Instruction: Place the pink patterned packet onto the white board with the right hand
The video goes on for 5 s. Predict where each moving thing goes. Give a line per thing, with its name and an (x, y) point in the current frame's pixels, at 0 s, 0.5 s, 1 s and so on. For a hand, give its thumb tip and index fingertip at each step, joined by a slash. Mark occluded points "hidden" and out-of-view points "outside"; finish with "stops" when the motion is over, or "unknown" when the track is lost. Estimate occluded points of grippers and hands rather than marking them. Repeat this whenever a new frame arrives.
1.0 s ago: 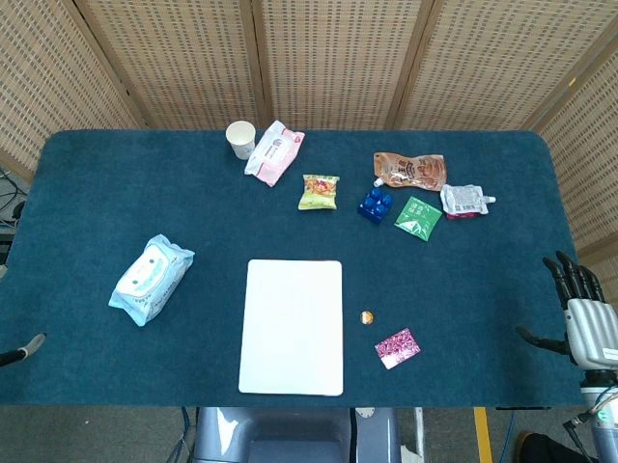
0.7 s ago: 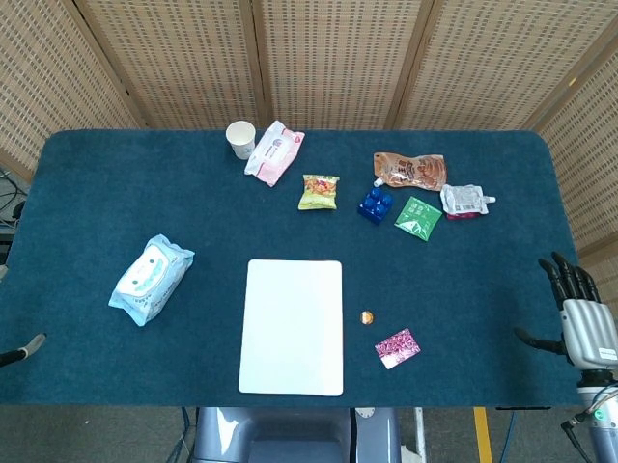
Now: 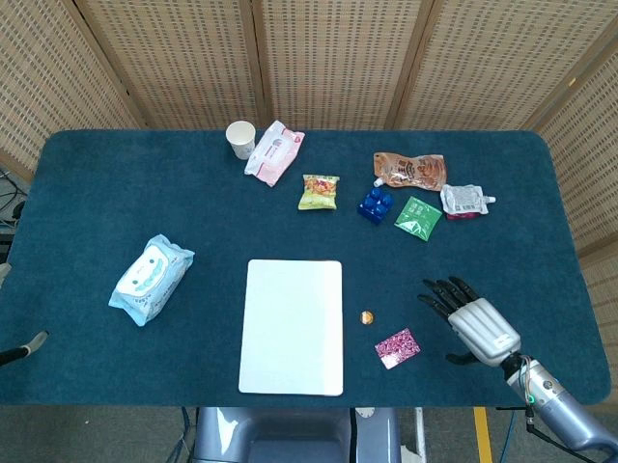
pink patterned packet: (398, 348) (398, 348) (398, 348) (398, 348) (398, 349) (397, 350) (387, 345) (353, 335) (323, 336) stops
right robot hand: (447, 357)/(418, 296) (413, 358)/(388, 317) (406, 363)/(381, 327) (404, 364)/(379, 330) (403, 362)/(381, 332) (401, 361)/(380, 334) (393, 358)/(370, 329) (363, 351)/(335, 319) (331, 351)/(303, 310) (346, 342)/(313, 290) (368, 328)/(351, 291)

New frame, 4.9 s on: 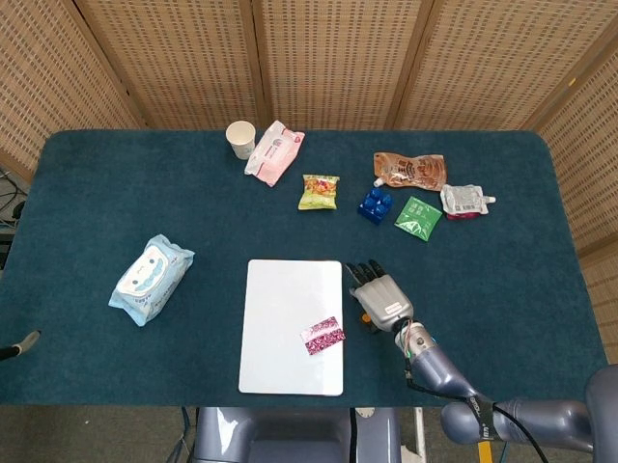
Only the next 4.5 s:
small round orange magnet: (367, 317) (367, 317) (367, 317) (367, 317) (367, 319) (365, 318) (344, 321) (321, 334) stops
right robot hand: (368, 328)/(351, 290) (367, 329)/(352, 293) (366, 327)/(354, 298) (367, 325)/(358, 304) (368, 326)/(361, 308) (366, 326)/(359, 308) (347, 330)/(339, 312) (324, 344)/(316, 326) (325, 350)/(303, 306) (350, 324)/(328, 264)

